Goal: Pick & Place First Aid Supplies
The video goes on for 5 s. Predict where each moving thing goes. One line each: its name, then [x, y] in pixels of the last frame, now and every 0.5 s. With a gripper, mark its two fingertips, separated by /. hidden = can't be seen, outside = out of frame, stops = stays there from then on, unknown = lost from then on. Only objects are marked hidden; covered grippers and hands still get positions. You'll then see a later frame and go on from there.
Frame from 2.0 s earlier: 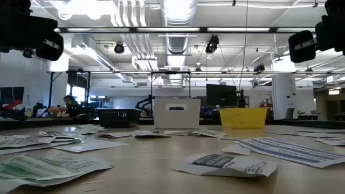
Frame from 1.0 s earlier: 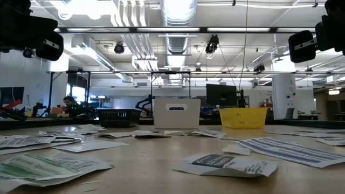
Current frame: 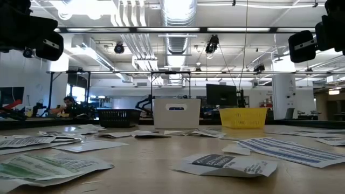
robot's left gripper: [55, 38]/[55, 38] [55, 38]/[55, 38] [55, 38]/[55, 38] [56, 37]/[56, 37] [60, 34]/[60, 34] [79, 40]/[79, 40] [79, 41]/[79, 41] [84, 51]/[82, 45] [83, 40]/[83, 32] [84, 25]/[84, 17] [94, 39]/[97, 34]
robot's right gripper: [334, 15]/[330, 17] [334, 15]/[330, 17] [334, 15]/[330, 17] [334, 15]/[330, 16] [333, 14]/[330, 16] outside/[330, 1] outside outside [297, 7]/[295, 9] [295, 9]/[293, 11] [295, 13]/[293, 14]

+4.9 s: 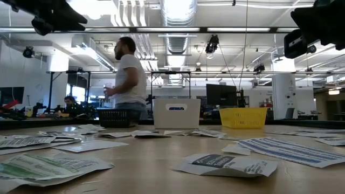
robot's left gripper: [89, 33]/[92, 28] [100, 74]/[104, 69] [96, 91]/[101, 87] [88, 109]/[95, 104] [88, 121]/[94, 118] [88, 129]/[93, 126] [92, 123]/[94, 122] [90, 123]/[90, 122] [85, 123]/[87, 118] [88, 123]/[90, 118] [91, 132]/[93, 128]
robot's right gripper: [295, 13]/[293, 14] [295, 16]/[293, 18] [294, 22]/[292, 24] [294, 26]/[292, 28] stops

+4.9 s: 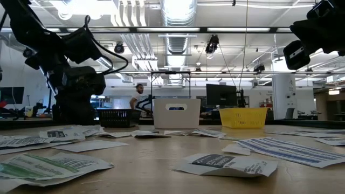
small white printed packet: [89, 129] [88, 128] [86, 128] [92, 128] [107, 120] [116, 99] [121, 95] [119, 105] [118, 109] [118, 116] [118, 118]
robot's left gripper: [89, 132]/[92, 128] [84, 133]/[86, 127] [74, 134]/[74, 134] [87, 126]/[87, 126] [101, 112]/[101, 112] [112, 89]/[112, 89] [112, 84]/[112, 84] [115, 99]/[115, 99] [113, 101]/[113, 101] [118, 90]/[122, 90] [129, 66]/[131, 65]
robot's right gripper: [294, 27]/[292, 28] [294, 27]/[292, 29] [292, 29]/[290, 30] [292, 29]/[290, 30] [292, 29]/[290, 30] [292, 29]/[290, 30] [288, 31]/[286, 32] [274, 39]/[273, 40] [272, 41]/[271, 42] [272, 29]/[269, 35] [289, 34]/[287, 41]

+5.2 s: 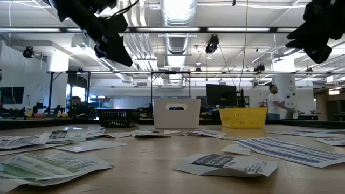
long white wrapped bandage: [320, 131] [320, 131] [320, 131] [320, 131] [320, 131] [320, 131] [320, 131] [320, 131] [320, 131] [314, 127] [298, 117]
robot's left gripper: [130, 65]/[131, 63] [126, 63]/[126, 60] [116, 75]/[115, 72] [116, 72]/[114, 69] [118, 73]/[118, 72] [115, 78]/[115, 79] [115, 78]/[116, 79] [115, 78]/[116, 79] [115, 78]/[116, 79] [115, 78]/[116, 79] [113, 80]/[114, 81]
robot's right gripper: [288, 42]/[287, 49] [289, 70]/[289, 75] [337, 90]/[338, 96] [325, 100]/[327, 102] [312, 100]/[311, 102] [315, 112]/[311, 111] [316, 129]/[312, 125] [305, 132]/[304, 129] [307, 135]/[307, 133] [307, 133]/[307, 133] [283, 109]/[283, 109]

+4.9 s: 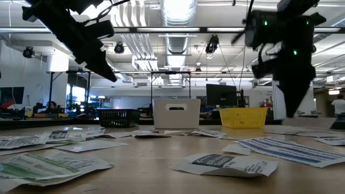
long white wrapped bandage: [308, 123] [256, 93] [213, 75] [182, 75] [176, 88] [176, 104] hidden hidden hidden hidden hidden
robot's left gripper: [114, 79]/[115, 80] [111, 75]/[113, 75] [109, 69]/[110, 69] [103, 70]/[105, 70] [100, 75]/[102, 74] [100, 76]/[102, 75] [101, 74]/[102, 73] [97, 73]/[97, 70] [78, 85]/[80, 82] [64, 95]/[69, 93] [71, 112]/[77, 112]
robot's right gripper: [289, 115]/[289, 115] [248, 78]/[249, 78] [191, 54]/[191, 54] [171, 61]/[171, 61] [168, 88]/[168, 88] [171, 95]/[171, 95] [176, 96]/[178, 96] [183, 78]/[185, 78] [199, 70]/[200, 71] [218, 83]/[218, 83] [223, 83]/[223, 83]

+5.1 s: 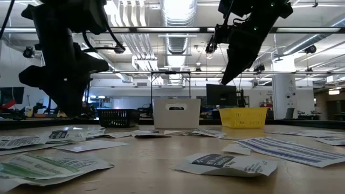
small glossy packet: [70, 130] [70, 130] [70, 130] [70, 130] [70, 130] [80, 107] [101, 87] [116, 87] [120, 100] [119, 108] [118, 115]
robot's left gripper: [72, 115]/[79, 114] [73, 122]/[80, 122] [71, 129]/[77, 129] [70, 130]/[72, 130] [72, 130]/[72, 130] [85, 105]/[85, 105] [100, 77]/[100, 77] [116, 79]/[116, 79] [119, 99]/[119, 99] [116, 108]/[116, 108] [114, 108]/[117, 108]
robot's right gripper: [223, 83]/[223, 84] [220, 82]/[221, 83] [219, 82]/[220, 82] [219, 82]/[220, 82] [219, 82]/[220, 82] [221, 79]/[221, 80] [223, 77]/[223, 78] [225, 79]/[225, 80] [223, 80]/[223, 80] [232, 85]/[232, 85] [251, 93]/[251, 92]

